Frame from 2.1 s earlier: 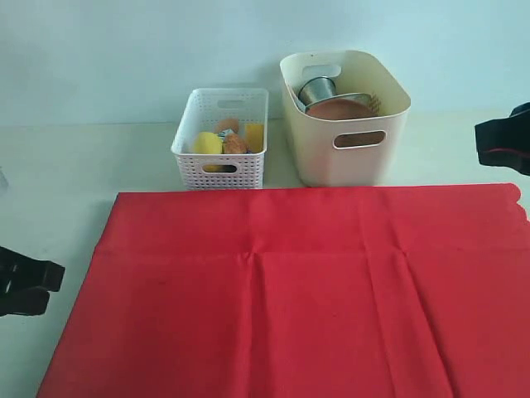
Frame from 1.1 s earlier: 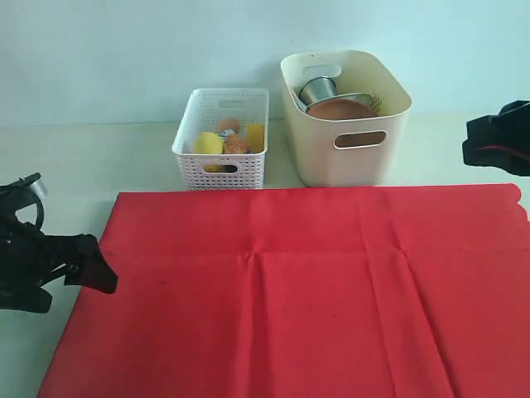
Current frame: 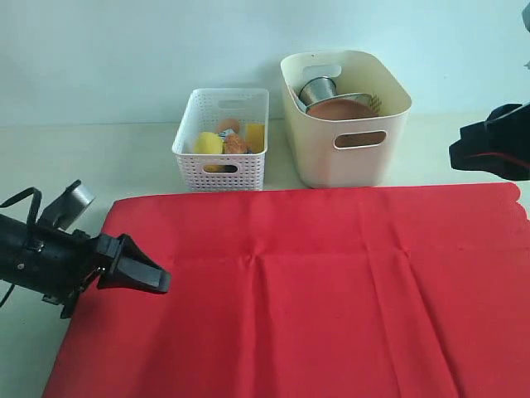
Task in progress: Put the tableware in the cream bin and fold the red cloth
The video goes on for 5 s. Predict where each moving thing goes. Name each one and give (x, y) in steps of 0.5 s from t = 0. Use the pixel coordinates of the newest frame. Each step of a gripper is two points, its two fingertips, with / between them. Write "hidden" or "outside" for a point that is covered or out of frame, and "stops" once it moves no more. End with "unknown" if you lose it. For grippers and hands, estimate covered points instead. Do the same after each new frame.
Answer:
red cloth: (316, 297) (320, 297) (320, 297) (242, 291) (211, 289) (236, 292) (277, 298) (301, 302) stops
robot's left gripper: (156, 311)/(195, 289) (173, 315)/(210, 297) (184, 305)/(186, 304) (74, 220)/(76, 219) (70, 168)/(72, 167) (188, 210)/(190, 210) (350, 279)/(371, 280) (353, 311)/(394, 335) (313, 218)/(366, 236) (209, 155)/(268, 180) (40, 59)/(108, 48)
robot's right gripper: (450, 154)/(483, 153) (449, 154)/(481, 153) (449, 156)/(481, 154) (421, 197)/(450, 194) (387, 280)/(387, 280) (386, 304)/(386, 304) (384, 302)/(384, 302) (384, 301)/(384, 300) (385, 300)/(385, 300) (400, 262)/(401, 262) (278, 201)/(280, 199)

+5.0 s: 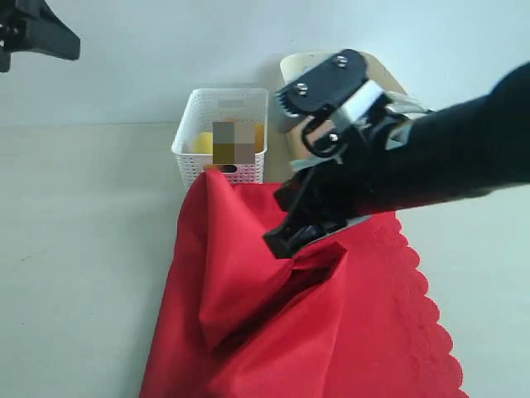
red cloth: (301, 302) (301, 302) (301, 302) (301, 300) (298, 293) (313, 295) stops
robot's left gripper: (40, 59)/(108, 48) outside outside outside outside outside (73, 80)/(134, 91) (86, 112)/(144, 122) (86, 118)/(144, 129) (86, 115)/(143, 126) (86, 113)/(144, 123)
robot's right gripper: (278, 201)/(280, 199) (230, 340)/(232, 264) (236, 351)/(242, 304) (274, 247)/(275, 246) (335, 165)/(336, 165) (383, 198)/(405, 194) (392, 137)/(455, 120) (336, 221)/(373, 215) (388, 269)/(398, 266) (365, 199)/(375, 197) (365, 187)/(376, 185)

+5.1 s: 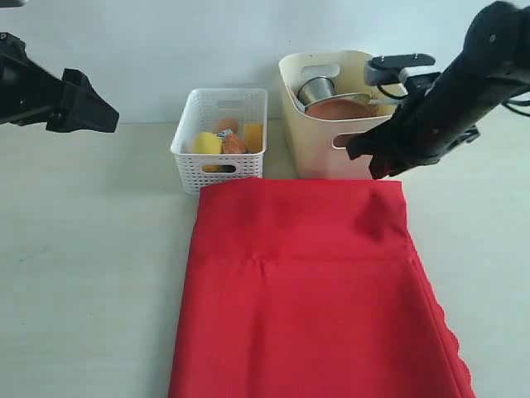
red cloth: (315, 297) (315, 297) (315, 297) (315, 297) (314, 298) (397, 300) (497, 290) (493, 286) (493, 285) (491, 274) (486, 245)
robot's left gripper: (86, 111)/(144, 122) (98, 92)/(99, 92) (7, 19)/(8, 19) outside outside outside outside stops
robot's right gripper: (370, 174)/(386, 171) (394, 237)/(445, 226) (403, 241)/(455, 241) (375, 259)/(421, 262) (390, 268)/(394, 268) (482, 289)/(485, 289) outside outside outside outside (517, 244)/(518, 244)

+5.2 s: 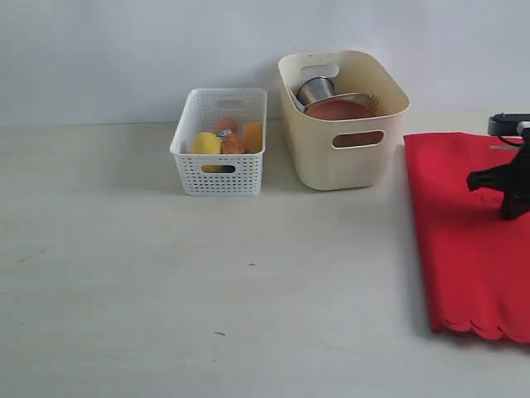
red cloth: (484, 233) (484, 227) (484, 227) (480, 208) (471, 190) (469, 189) (468, 181) (465, 176) stops
robot's right gripper: (508, 218)/(508, 218) outside outside outside (488, 175)/(489, 175) (473, 185)/(474, 185) (468, 172)/(468, 172) (456, 156)/(456, 156) (488, 117)/(488, 117) outside outside

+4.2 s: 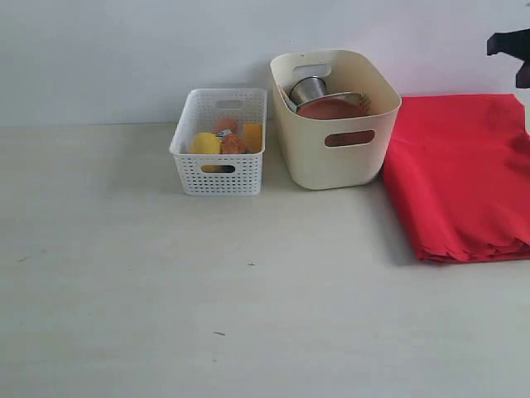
robot's right gripper: (521, 80)/(521, 80) outside outside outside outside stops

